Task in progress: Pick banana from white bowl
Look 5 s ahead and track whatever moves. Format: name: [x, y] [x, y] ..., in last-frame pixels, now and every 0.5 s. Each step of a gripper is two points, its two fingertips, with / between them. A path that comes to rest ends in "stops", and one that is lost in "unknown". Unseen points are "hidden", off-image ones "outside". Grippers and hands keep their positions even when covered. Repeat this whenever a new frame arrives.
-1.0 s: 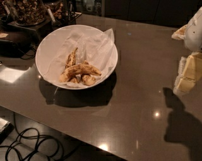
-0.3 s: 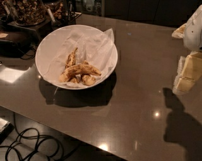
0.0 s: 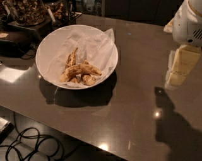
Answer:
robot gripper with yellow fingers: [171, 88]/[169, 79] [158, 83]/[157, 74] [144, 79]/[143, 71] [130, 76]/[130, 68] [118, 72]/[118, 64] [107, 74]/[107, 66] [100, 75]/[101, 67] [96, 76]/[97, 68] [93, 78]/[94, 69] [91, 78]/[92, 68] [89, 78]/[89, 67]

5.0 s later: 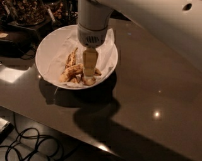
brown-spotted banana: [80, 72] [80, 72] [80, 72] [80, 72] [80, 72] [80, 72] [80, 72] [82, 70] [86, 67] [91, 64] [90, 65]
robot gripper with yellow fingers: [89, 78]/[89, 67] [86, 76]/[86, 65] [83, 73]/[85, 62] [81, 74]/[83, 63] [80, 77]/[82, 64] [79, 79]/[81, 66] [80, 77]/[82, 67] [82, 74]/[83, 67] [87, 70]/[88, 63] [92, 68]/[93, 60] [91, 70]/[92, 62]

